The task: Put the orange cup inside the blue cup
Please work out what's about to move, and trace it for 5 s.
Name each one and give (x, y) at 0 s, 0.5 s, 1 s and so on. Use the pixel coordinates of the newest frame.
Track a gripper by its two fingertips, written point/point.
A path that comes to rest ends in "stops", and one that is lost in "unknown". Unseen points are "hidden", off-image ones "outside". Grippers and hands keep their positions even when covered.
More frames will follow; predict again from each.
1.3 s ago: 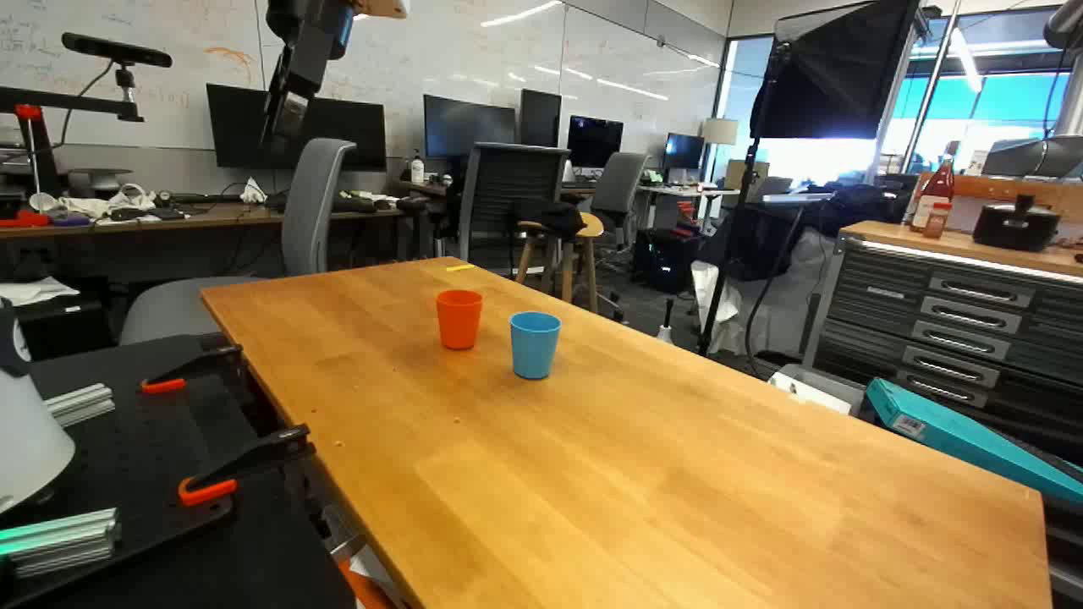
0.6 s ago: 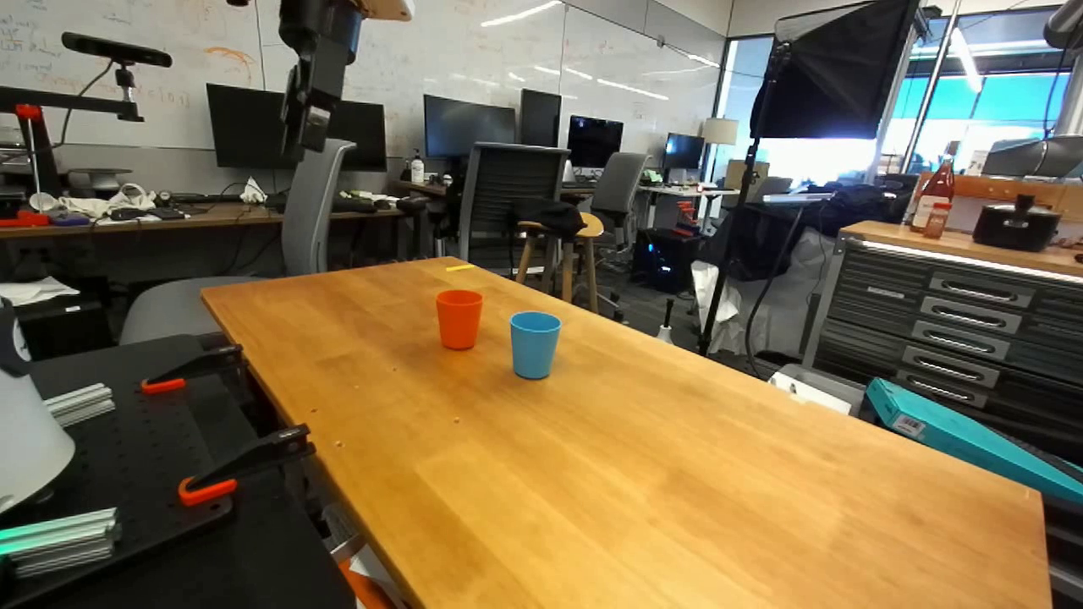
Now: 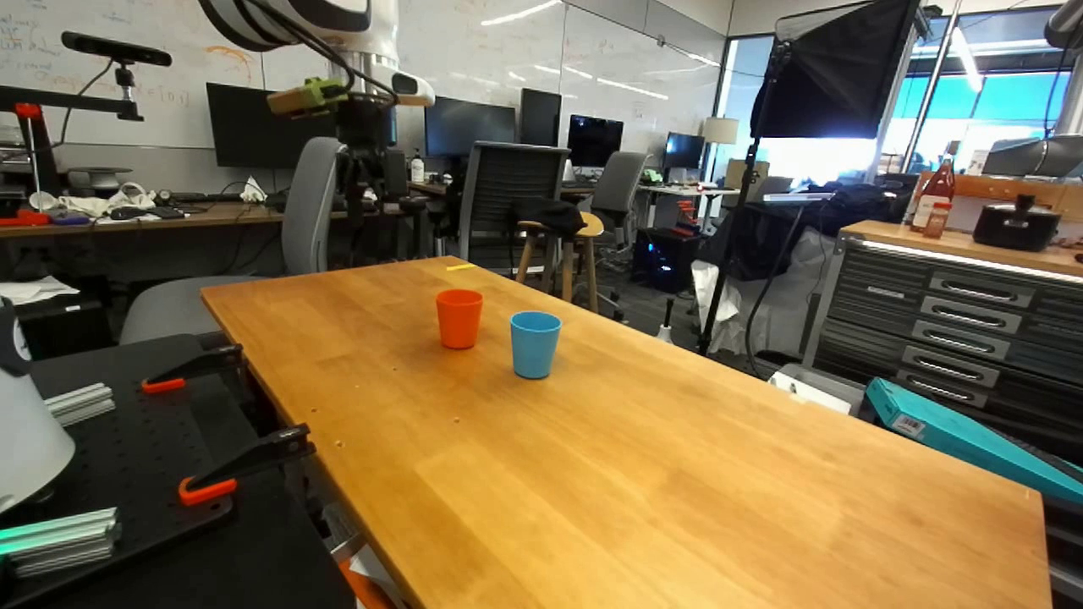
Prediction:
orange cup: (459, 318) (459, 318) (459, 318) (465, 313) (472, 307) (492, 290) (526, 263) (547, 266) (541, 279) (535, 310) (533, 330)
gripper: (388, 231)/(357, 227) (432, 268)/(399, 262) (449, 295)/(418, 288) (452, 313)/(433, 308) (459, 308)/(457, 308) (478, 288)/(476, 288) (517, 260)/(515, 260) (544, 264)/(542, 264) (533, 279)/(531, 279) (529, 287)/(521, 287) (535, 276)/(510, 277)

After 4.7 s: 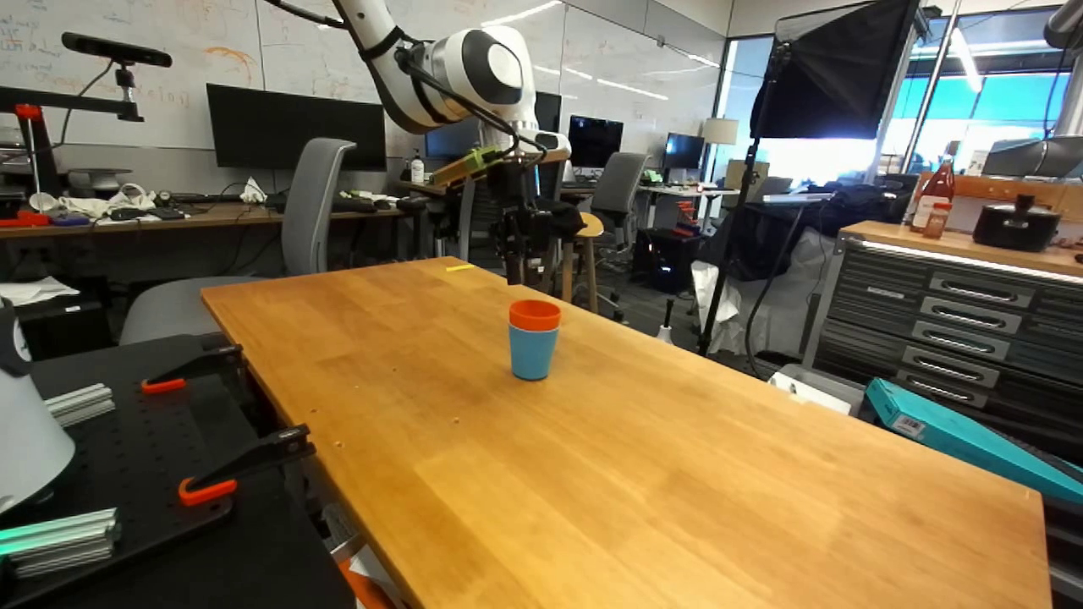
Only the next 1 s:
gripper: (533, 285)/(516, 285) (523, 263)/(494, 260) (511, 240)/(481, 229)

